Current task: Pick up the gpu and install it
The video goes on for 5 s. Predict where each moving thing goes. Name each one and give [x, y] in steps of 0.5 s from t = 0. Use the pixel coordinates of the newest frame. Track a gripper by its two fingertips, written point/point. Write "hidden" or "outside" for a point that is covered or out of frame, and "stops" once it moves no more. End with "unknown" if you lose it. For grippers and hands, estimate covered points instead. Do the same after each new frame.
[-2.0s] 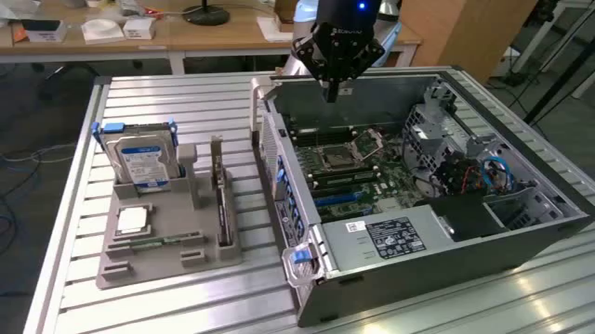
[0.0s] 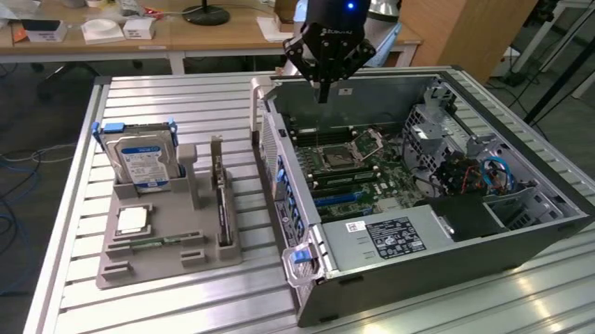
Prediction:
gripper: [319, 98]/[319, 98] [307, 99]/[307, 99] [294, 100]/[294, 100] [280, 101]/[280, 102] [266, 104]/[265, 104] [251, 105]/[251, 105] [235, 106]/[235, 106] [221, 108]/[220, 108] [211, 108]/[210, 108] [206, 109]/[205, 109] [205, 109]/[205, 109]

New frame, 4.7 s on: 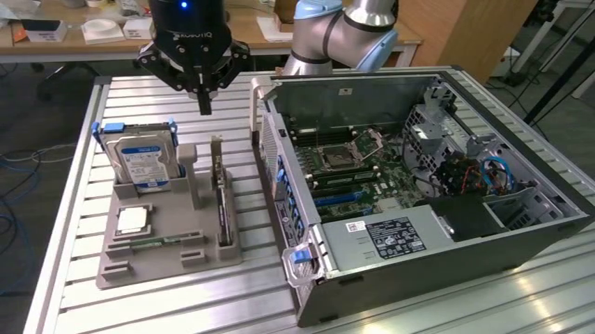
gripper: [205, 109]/[205, 109] [205, 109]/[205, 109] [205, 109]/[205, 109] [211, 109]/[200, 109] [217, 108]/[193, 109] [219, 111]/[192, 113] [220, 114]/[192, 116] [220, 117]/[192, 119] [220, 121]/[193, 122] [221, 124]/[193, 126] [221, 128]/[194, 129]

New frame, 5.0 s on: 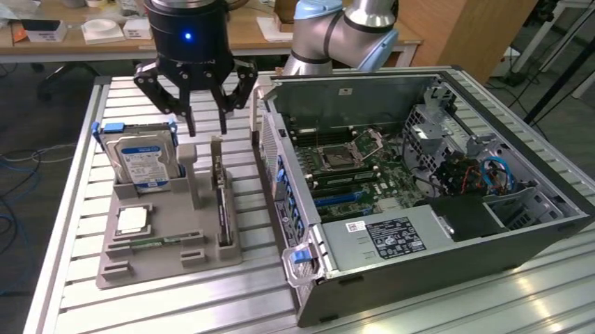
gripper: [221, 128]/[194, 129] [222, 131]/[194, 133] [223, 135]/[195, 137] [224, 138]/[197, 140] [225, 141]/[198, 143] [225, 145]/[199, 146] [226, 148]/[199, 150] [226, 151]/[200, 153] [226, 155]/[201, 157] [226, 159]/[201, 161] [227, 163]/[202, 165]

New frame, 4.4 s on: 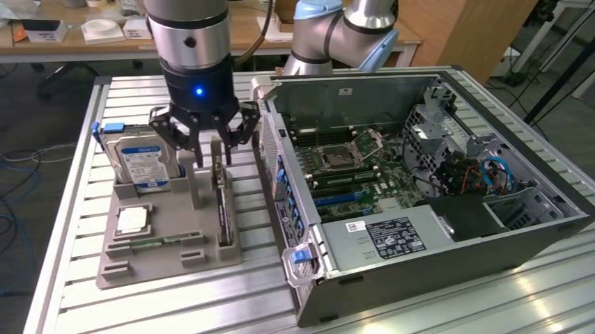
gripper: [226, 158]/[201, 160] [227, 162]/[202, 164] [227, 165]/[202, 167] [227, 169]/[202, 171] [227, 174]/[203, 176] [229, 182]/[204, 184] [229, 187]/[205, 189] [233, 190]/[209, 192] [234, 195]/[210, 198] [234, 199]/[210, 202] [233, 202]/[210, 205]

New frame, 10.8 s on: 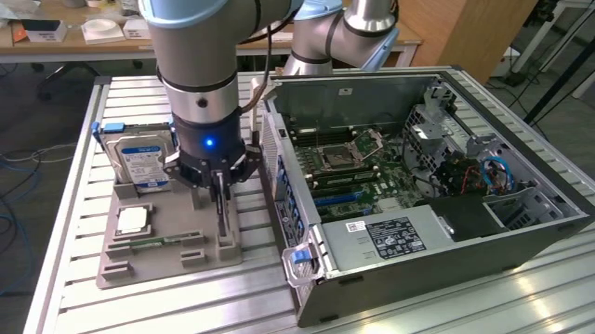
graphics card: [220, 190] [220, 184] [219, 178] [218, 172] [218, 167] [217, 162] [216, 155] [215, 148] [214, 140] [213, 131] [213, 126]
gripper: [225, 193]/[215, 194] [224, 186]/[214, 187] [224, 178]/[213, 179] [223, 174]/[212, 175] [223, 170]/[212, 171] [223, 165]/[211, 166] [222, 159]/[210, 160] [222, 152]/[209, 153] [221, 145]/[209, 146] [220, 137]/[208, 138] [220, 129]/[206, 130]

